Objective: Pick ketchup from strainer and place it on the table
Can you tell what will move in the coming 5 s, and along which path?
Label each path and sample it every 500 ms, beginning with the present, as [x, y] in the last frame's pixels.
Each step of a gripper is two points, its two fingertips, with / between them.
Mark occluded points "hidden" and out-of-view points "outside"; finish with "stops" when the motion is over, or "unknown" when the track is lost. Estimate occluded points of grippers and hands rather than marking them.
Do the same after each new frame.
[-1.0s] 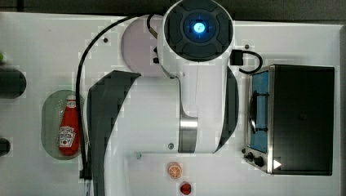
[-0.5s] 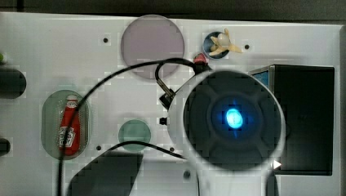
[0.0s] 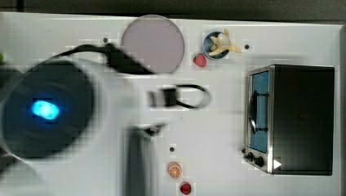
red ketchup bottle: hidden [70, 127] [70, 127] [70, 127] [70, 126] [70, 124] [70, 121] [65, 121] [64, 115] [78, 93] [137, 67]
gripper: [150, 118]/[116, 94] [85, 137]/[53, 129] [47, 143]/[16, 142] [63, 141]/[35, 143] [78, 148]/[54, 149] [83, 141]/[59, 140] [79, 139]/[63, 138] [75, 142]/[58, 141] [59, 145]/[40, 141] [79, 119]/[58, 115] [133, 92]/[113, 84]

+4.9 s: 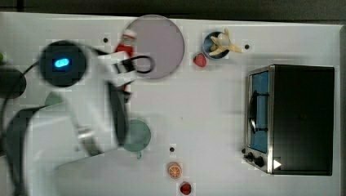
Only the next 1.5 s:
red ketchup bottle: [121, 69] [187, 61] [194, 79] [201, 96]
gripper: [118, 96]/[97, 88] [178, 88]/[158, 78] [202, 113]/[186, 102] [196, 119]/[182, 111]

